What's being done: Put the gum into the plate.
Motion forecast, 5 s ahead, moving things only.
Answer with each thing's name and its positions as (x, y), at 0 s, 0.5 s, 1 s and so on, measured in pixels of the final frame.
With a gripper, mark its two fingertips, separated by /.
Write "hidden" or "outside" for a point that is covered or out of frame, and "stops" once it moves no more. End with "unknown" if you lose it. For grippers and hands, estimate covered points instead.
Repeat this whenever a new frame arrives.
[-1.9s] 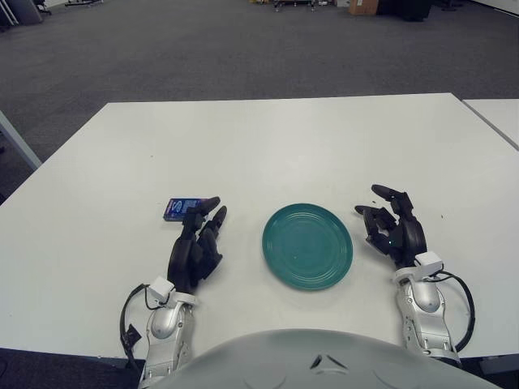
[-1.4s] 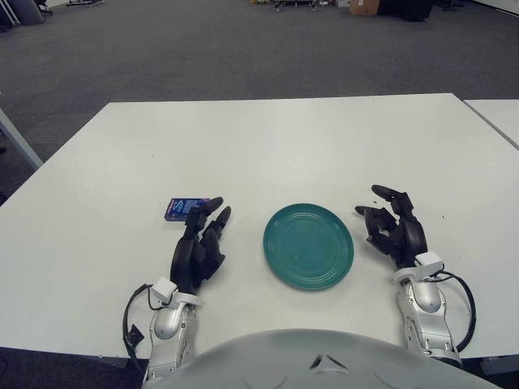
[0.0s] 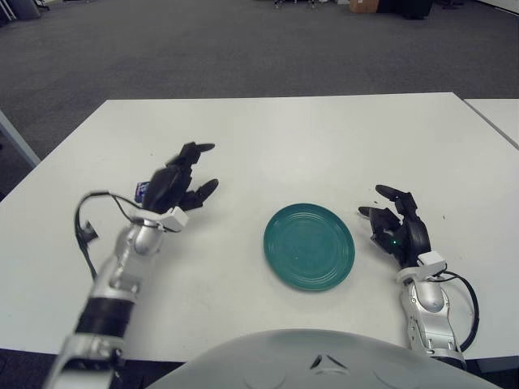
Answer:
blue gum pack: (156, 192) (155, 185) hidden (155, 185) (155, 185) (155, 185) (155, 185) (155, 185) (152, 186) (146, 187) (145, 186)
left gripper: (217, 181)/(214, 145) (208, 199)/(209, 160) (200, 203)/(205, 165) (183, 195)/(183, 159) (173, 192)/(165, 153) (169, 196)/(159, 160) (170, 199)/(159, 168) (170, 198)/(159, 171) (163, 199)/(157, 173) (154, 203)/(155, 173) (152, 202)/(155, 173)
right gripper: (371, 211)/(376, 187) (374, 209)/(379, 186) (375, 207)/(379, 185) (376, 207)/(380, 185) (377, 207)/(381, 185) (378, 208)/(382, 185) (378, 208)/(383, 185) (380, 209)/(384, 185) (383, 208)/(387, 185) (387, 206)/(391, 185) (390, 206)/(393, 184)

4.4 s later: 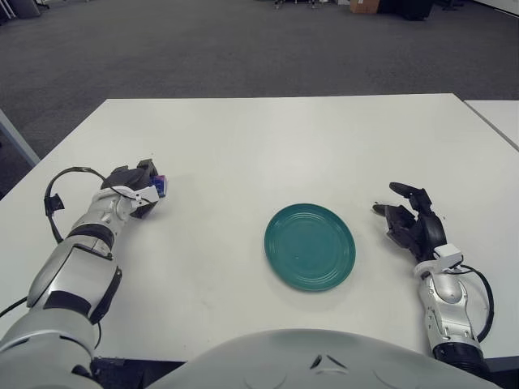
blue gum pack: (147, 187) (145, 186) (145, 175) (158, 135) (190, 134) (228, 156) (247, 175) (266, 200) (279, 219) (286, 227) (299, 237)
left gripper: (154, 203)/(155, 173) (153, 202)/(155, 173) (153, 190)/(159, 163) (168, 151)/(181, 131) (200, 151)/(215, 133) (237, 173)/(255, 157) (255, 192)/(274, 178) (271, 216)/(290, 204) (283, 234)/(302, 224) (288, 241)/(307, 232) (296, 256)/(325, 221)
right gripper: (387, 207)/(390, 185) (389, 206)/(393, 184) (391, 205)/(395, 184) (392, 204)/(397, 182) (392, 204)/(396, 183) (391, 205)/(396, 183) (388, 206)/(394, 184) (384, 208)/(390, 185) (378, 209)/(385, 185) (374, 208)/(382, 185) (372, 205)/(378, 184)

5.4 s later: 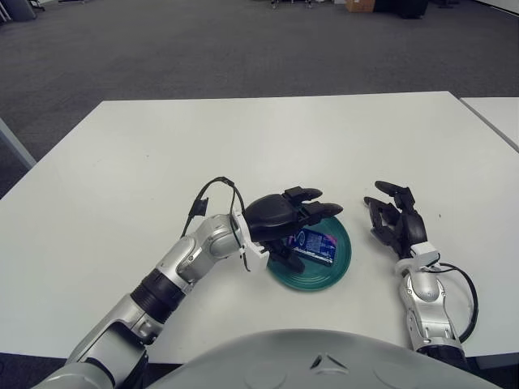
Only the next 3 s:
left gripper: (303, 270)/(342, 209) (305, 271)/(343, 201) (298, 209)/(283, 147) (261, 207)/(258, 164) (225, 204)/(234, 181) (219, 205)/(232, 187) (219, 206)/(232, 187)
right gripper: (371, 203)/(375, 183) (368, 202)/(372, 181) (365, 201)/(371, 179) (364, 201)/(371, 179) (363, 202)/(371, 179) (361, 203)/(367, 181) (360, 205)/(365, 185)

